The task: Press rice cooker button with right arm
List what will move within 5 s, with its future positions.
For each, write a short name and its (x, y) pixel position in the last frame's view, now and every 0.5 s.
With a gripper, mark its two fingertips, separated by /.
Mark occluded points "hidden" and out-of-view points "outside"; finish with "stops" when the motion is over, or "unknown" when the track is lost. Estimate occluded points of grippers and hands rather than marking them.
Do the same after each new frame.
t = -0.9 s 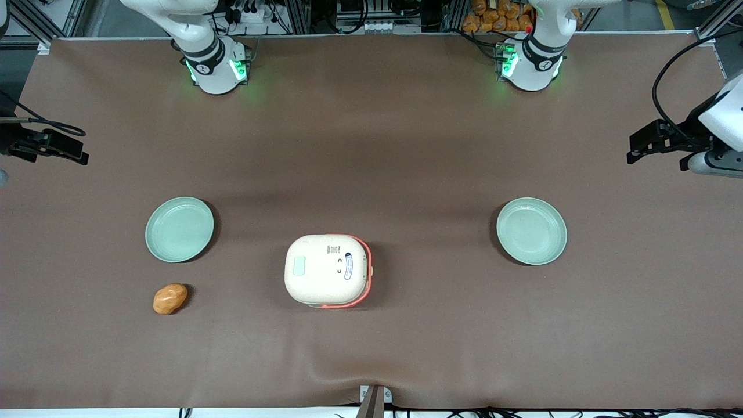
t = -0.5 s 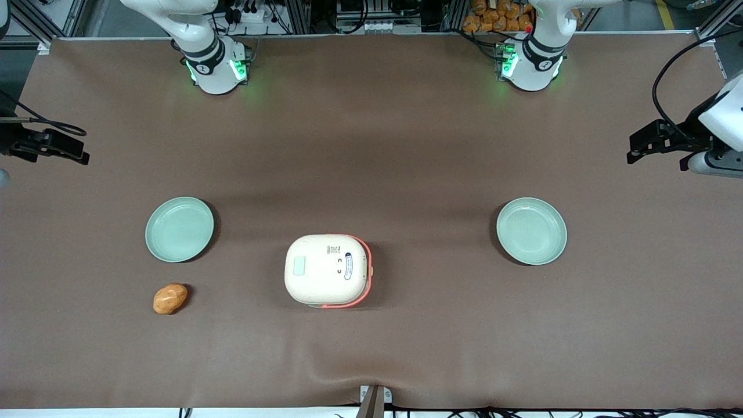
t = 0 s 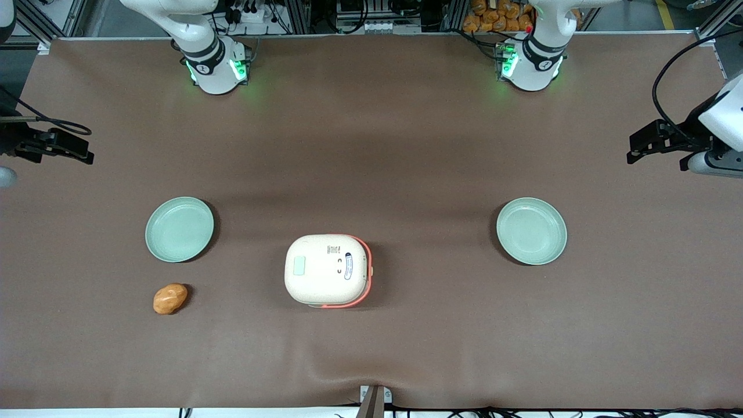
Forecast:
gripper: (45, 159)/(92, 160) (81, 165)/(129, 156) (151, 193)/(195, 178) (224, 223)/(261, 209) (269, 237)/(280, 233) (300, 251)/(300, 251) (296, 260)/(296, 260) (296, 261)/(296, 261) stops

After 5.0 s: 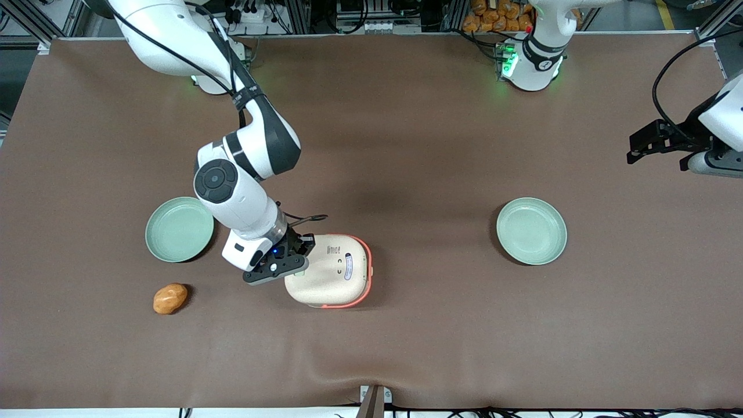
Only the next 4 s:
white rice cooker lid: (326, 269) (326, 268) (326, 266) (331, 262) (355, 259) stops
gripper: (301, 263)/(301, 263) (302, 260)/(304, 259) (286, 255)/(308, 248) (259, 248)/(297, 238) (217, 233)/(258, 225) (152, 193)/(194, 189) (79, 169)/(122, 172) (49, 167)/(96, 170) (51, 168)/(98, 170)

